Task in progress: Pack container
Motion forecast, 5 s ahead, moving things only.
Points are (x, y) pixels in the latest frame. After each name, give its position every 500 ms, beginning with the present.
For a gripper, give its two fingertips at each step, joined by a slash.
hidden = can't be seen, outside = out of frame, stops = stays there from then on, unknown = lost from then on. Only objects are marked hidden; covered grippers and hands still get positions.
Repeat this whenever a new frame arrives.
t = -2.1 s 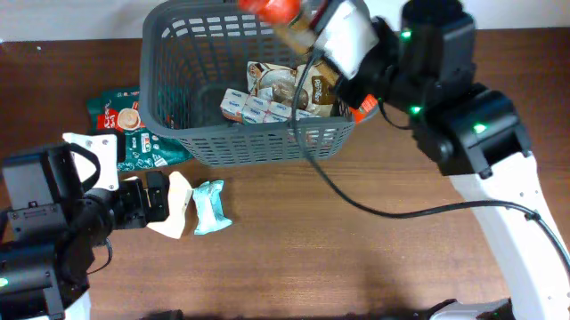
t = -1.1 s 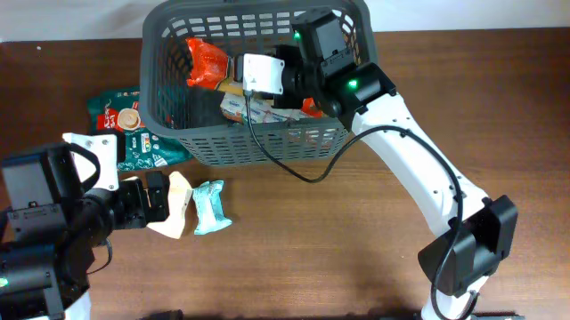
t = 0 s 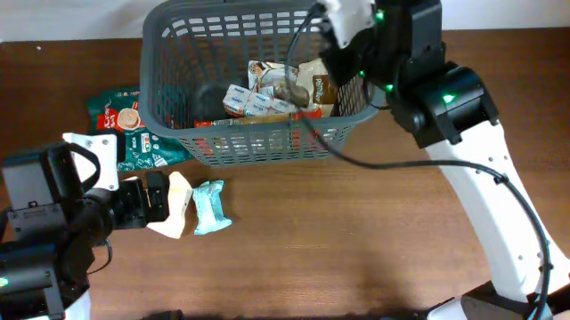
orange spaghetti packet: (258, 127) (258, 127) (258, 127) (260, 127) (270, 127) (278, 126) stops
grey plastic basket: (261, 81) (261, 81) (261, 81) (263, 81) (276, 80) (287, 80) stops
white tissue multipack: (265, 107) (265, 107) (265, 107) (267, 107) (278, 106) (286, 106) stops
brown and beige printed pouch: (295, 87) (295, 87) (295, 87) (296, 87) (307, 87) (316, 87) stops
robot's left gripper: (111, 187)/(168, 182) (111, 187)/(169, 182) (111, 187)/(168, 182) (111, 187)/(168, 182) (111, 187)/(168, 182) (111, 187)/(168, 182) (111, 187)/(169, 182) (111, 188)/(169, 182) (110, 184)/(168, 179) (108, 165)/(163, 154) (59, 183)/(93, 142)
robot's right gripper: (325, 24)/(325, 24) (345, 28)/(345, 28) (346, 42)/(346, 42) (364, 51)/(364, 51) (380, 56)/(380, 56) (391, 62)/(391, 62) (412, 56)/(412, 56) (451, 126)/(451, 126) (440, 208)/(503, 202) stops

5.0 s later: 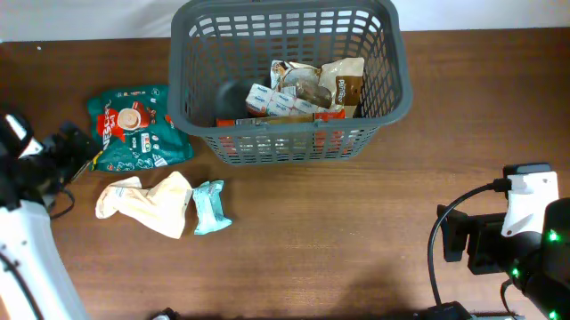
green coffee bag: (139, 129) (139, 129) (139, 128) (138, 125) (137, 121) (111, 106) (120, 11) (252, 33) (255, 76) (244, 85) (243, 84)
robot's left gripper: (59, 183)/(93, 142) (101, 181)/(121, 141) (145, 171)/(157, 135) (155, 163)/(159, 137) (154, 142)/(154, 142) (117, 93)/(117, 93) outside outside (254, 12)/(280, 9) (157, 63)/(222, 57) (97, 213)/(149, 182)

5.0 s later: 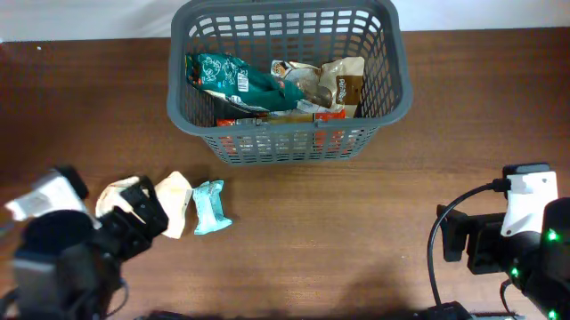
small turquoise packet: (210, 207) (210, 207) (210, 207) hidden hidden hidden (160, 172) (208, 98) (326, 48) (345, 88) (338, 92)
robot's left gripper: (97, 213)/(149, 182) (150, 257)/(193, 230) (177, 231)/(220, 216) (192, 216)/(224, 209) (205, 214)/(216, 212) (206, 217)/(212, 216) (167, 203)/(172, 202) (200, 109)/(205, 109) (323, 46)/(327, 47) (342, 70)/(365, 72) (173, 85)/(206, 71)

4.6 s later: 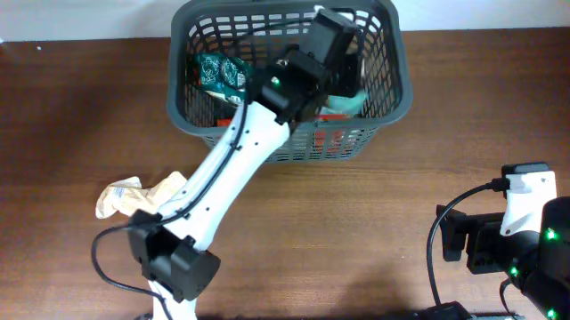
small turquoise packet: (343, 100) (336, 90) (332, 84) (332, 84) (332, 84) (332, 84) (332, 84) (332, 84) (332, 84) (332, 84) (336, 88)
crumpled cream pouch: (148, 204) (148, 204) (148, 204) (148, 204) (148, 204) (152, 203) (148, 198) (147, 161) (225, 78) (305, 46) (324, 73)
robot's left gripper: (333, 65)/(359, 68) (116, 111)/(147, 90) (95, 206)/(126, 172) (126, 234)/(146, 196) (125, 229)/(146, 193) (138, 216)/(154, 190) (145, 203)/(149, 198) (97, 146)/(99, 143) (171, 40)/(175, 38) (298, 25)/(302, 24) (259, 38)/(313, 33)

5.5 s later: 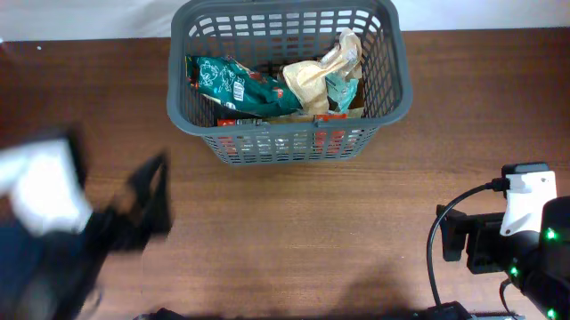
robot's left gripper: (93, 175)/(164, 167) (79, 308)/(135, 295) (60, 296)/(121, 278) (107, 225)/(171, 226) (169, 204)/(217, 217) (177, 205)/(222, 219) stops
robot's right gripper: (440, 209)/(504, 203) (440, 209)/(504, 203) (440, 209)/(504, 203) (440, 209)/(503, 203) (440, 209)/(504, 203) (440, 209)/(504, 203) (440, 209)/(504, 203) (436, 199)/(500, 192) (385, 226)/(432, 213) (369, 234)/(410, 220) (369, 237)/(409, 223)

